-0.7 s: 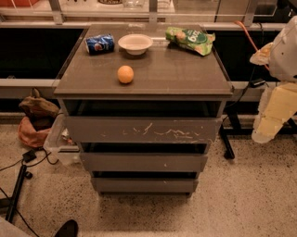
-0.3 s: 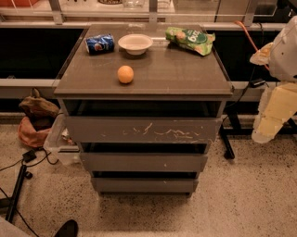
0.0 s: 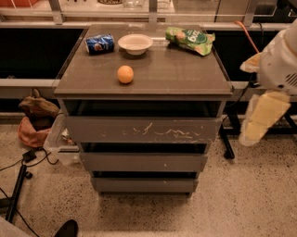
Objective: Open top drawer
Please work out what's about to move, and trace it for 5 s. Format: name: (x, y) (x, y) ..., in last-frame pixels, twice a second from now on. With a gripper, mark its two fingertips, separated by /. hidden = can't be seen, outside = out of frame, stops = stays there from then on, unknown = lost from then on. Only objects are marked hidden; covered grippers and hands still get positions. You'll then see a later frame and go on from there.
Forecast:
robot gripper: (241, 68)/(245, 143) (216, 81)/(218, 146) (204, 86)/(206, 147) (198, 87)/(196, 146) (186, 88)/(180, 145) (183, 91)/(176, 147) (180, 95)/(173, 149) (177, 100)/(171, 153) (176, 107)/(168, 160) (174, 112)/(166, 163) (171, 110)/(163, 158)

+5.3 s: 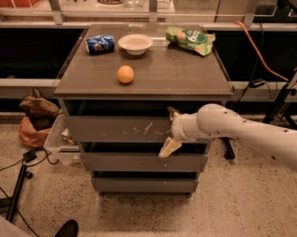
gray scratched drawer: (143, 123) (143, 123) (143, 123) (143, 126) (142, 127) (142, 128) (142, 131) (142, 133) (142, 136) (142, 138) (142, 142)
robot gripper: (169, 108)/(161, 156) (168, 110)/(162, 158) (168, 112)/(162, 161) (166, 117)/(164, 167) (164, 118)/(162, 168) (161, 120)/(160, 170) (158, 125)/(159, 175) (157, 130)/(160, 181) (158, 136)/(161, 186) (158, 139)/(159, 192) (158, 146)/(159, 202)

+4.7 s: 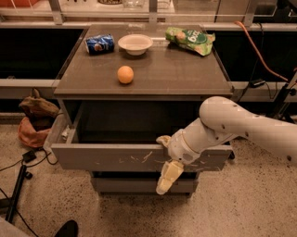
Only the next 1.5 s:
gray scratched drawer: (142, 138) (141, 144) (141, 148) (141, 149)
robot gripper: (158, 140)/(160, 193) (158, 149)/(159, 207) (157, 156)/(158, 218) (156, 161)/(157, 224)

